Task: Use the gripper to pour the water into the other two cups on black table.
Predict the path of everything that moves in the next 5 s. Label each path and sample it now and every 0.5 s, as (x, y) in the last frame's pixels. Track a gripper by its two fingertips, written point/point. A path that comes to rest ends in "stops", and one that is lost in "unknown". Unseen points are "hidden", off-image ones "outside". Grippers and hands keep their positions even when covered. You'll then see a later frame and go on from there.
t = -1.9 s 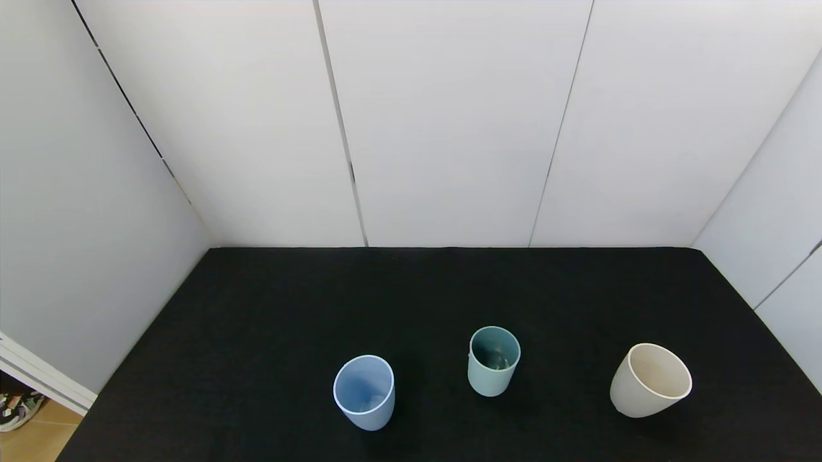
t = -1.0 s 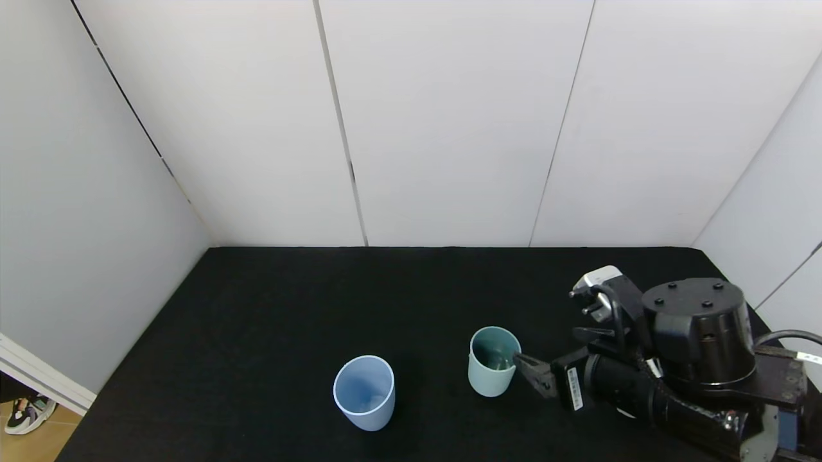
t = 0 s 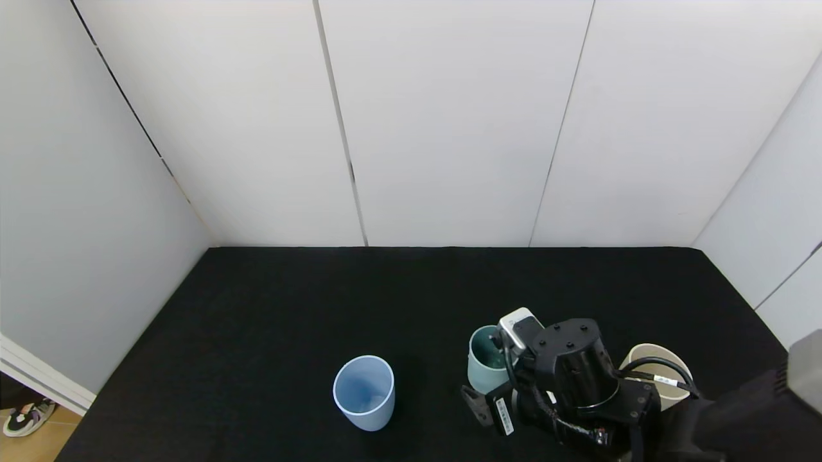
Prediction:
teal cup: (493, 361) (493, 360) (498, 354) (515, 325) (630, 269) (736, 326) (773, 370) (774, 385) (752, 376) (724, 360) (704, 353)
robot's right gripper: (468, 389)/(519, 360) (468, 364)/(517, 340) (476, 356)/(512, 339) (489, 326)/(527, 311) (595, 257)/(641, 248) (701, 320)/(751, 299) (751, 384)/(792, 341) (759, 410)/(779, 356) (744, 396)/(751, 342) (731, 373)/(726, 321) (712, 363)/(699, 312)

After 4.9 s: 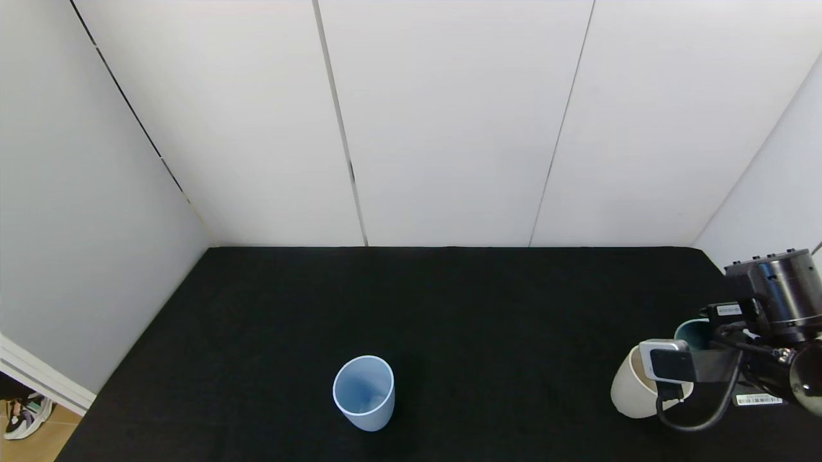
teal cup: (708, 354) (696, 350) (699, 352) (710, 307) (721, 263) (552, 268) (418, 286) (387, 329) (400, 337) (411, 335) (417, 329)
robot's right gripper: (717, 366)/(706, 315) (705, 359)/(690, 310) (707, 361)/(692, 311) (694, 373)/(702, 322) (696, 288)/(720, 236) (523, 253)/(551, 204) (398, 302)/(423, 256) (367, 341)/(377, 294) (385, 350)/(385, 303) (407, 351)/(398, 304) (412, 349)/(396, 304)

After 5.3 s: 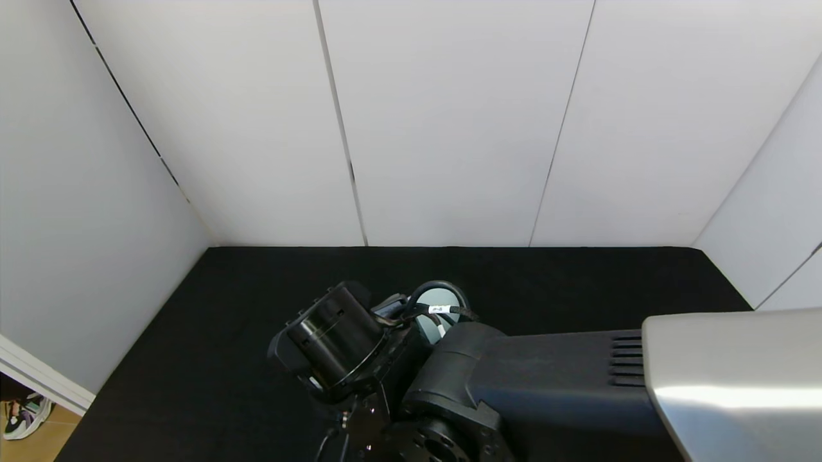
teal cup: (420, 325) (421, 315) (419, 309) (414, 305) (415, 308) (431, 331) (467, 377) (507, 412) (514, 401) (507, 401) (504, 400)
robot's right gripper: (418, 344)/(397, 300) (418, 340)/(391, 299) (421, 337)/(388, 299) (416, 333)/(381, 296) (412, 329)/(380, 289) (419, 348)/(425, 293) (440, 381)/(480, 328) (433, 421)/(486, 373) (488, 402)/(532, 366) (481, 389)/(519, 364) (480, 414)/(514, 387)

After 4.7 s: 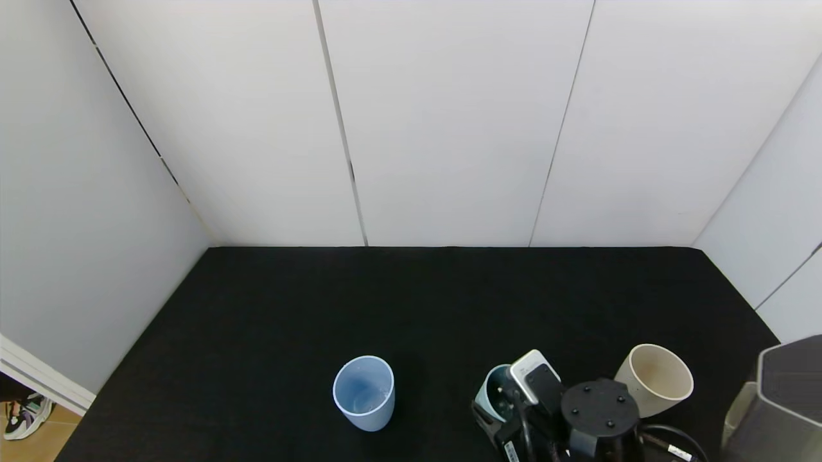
robot's right gripper: (479, 401)/(515, 375) (480, 416)/(514, 389) (483, 417)/(517, 389) (482, 415)/(524, 382) (484, 399)/(533, 364) (518, 362)/(577, 322) (627, 333)/(698, 288) (803, 404)/outside outside outside outside

